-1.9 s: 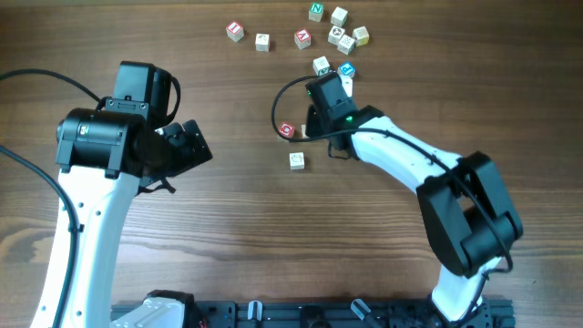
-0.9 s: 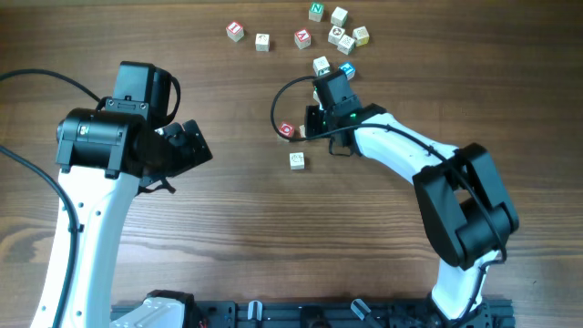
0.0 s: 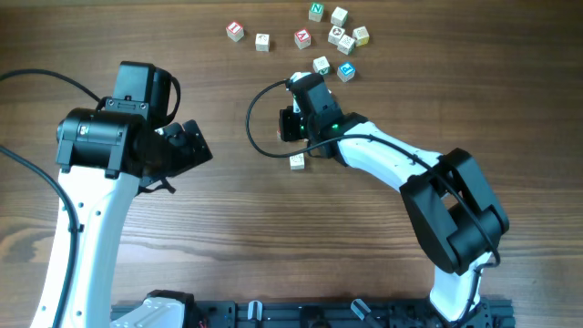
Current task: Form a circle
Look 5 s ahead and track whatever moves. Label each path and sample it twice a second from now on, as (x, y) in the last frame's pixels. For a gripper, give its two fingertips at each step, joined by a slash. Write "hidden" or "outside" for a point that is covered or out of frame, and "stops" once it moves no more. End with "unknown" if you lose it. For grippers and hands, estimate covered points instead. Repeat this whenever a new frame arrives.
robot's right gripper: (283, 118)/(283, 118) (275, 121)/(276, 121) (277, 124)/(277, 124) (276, 120)/(276, 120) (299, 114)/(300, 114) (303, 118)/(303, 118) (301, 121)/(302, 121) (300, 123)/(300, 123) (308, 123)/(308, 123) (313, 118)/(313, 118) (319, 125)/(320, 125)

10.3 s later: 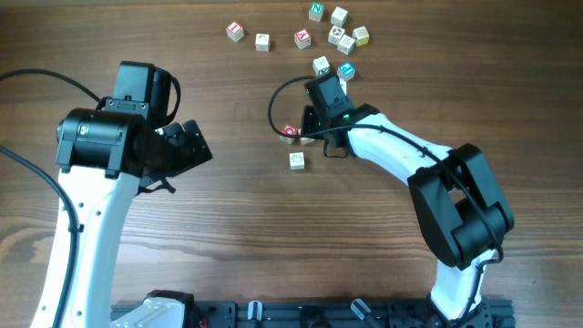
robot's right gripper: (312, 124)/(313, 124) (316, 130)/(316, 130) (334, 153)/(334, 153) (283, 166)/(309, 170) (286, 165)/(307, 165) (290, 165)/(301, 164) (290, 159)/(301, 159) stops

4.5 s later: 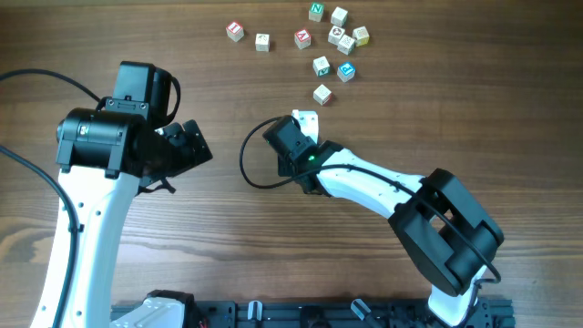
robot's right gripper: (290, 154)/(301, 154) (290, 156)/(301, 156) (287, 154)/(307, 154) (287, 143)/(311, 144) (303, 162)/(304, 162) (306, 158)/(306, 159) (307, 156)/(308, 156) (313, 145)/(313, 145) (309, 144)/(309, 144) stops

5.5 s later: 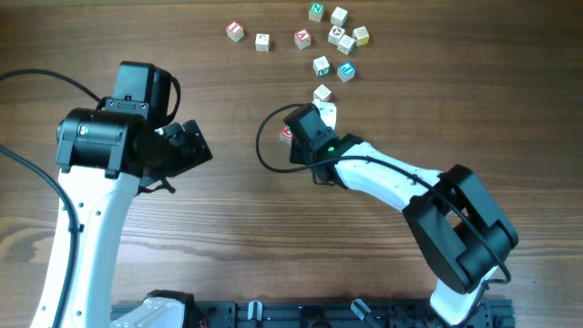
robot's right gripper: (305, 145)/(305, 145) (305, 145)/(305, 145) (316, 155)/(316, 155) (314, 164)/(314, 164) (309, 167)/(309, 167) (303, 162)/(303, 162) (302, 161)/(302, 161) (301, 162)/(301, 162) (297, 161)/(297, 161) (294, 168)/(295, 168) (285, 130)/(320, 135)

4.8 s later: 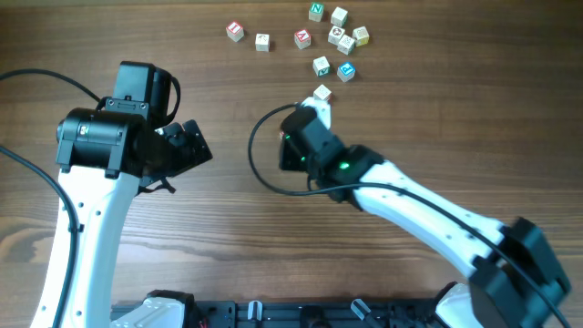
robot's right gripper: (286, 139)/(299, 141) (283, 138)/(324, 145) (275, 119)/(283, 119) (264, 103)/(265, 103) (260, 121)/(261, 121) (266, 122)/(266, 122) (266, 166)/(267, 166) (285, 160)/(286, 160) (286, 165)/(286, 165) (283, 161)/(283, 160) (284, 160)/(284, 160)

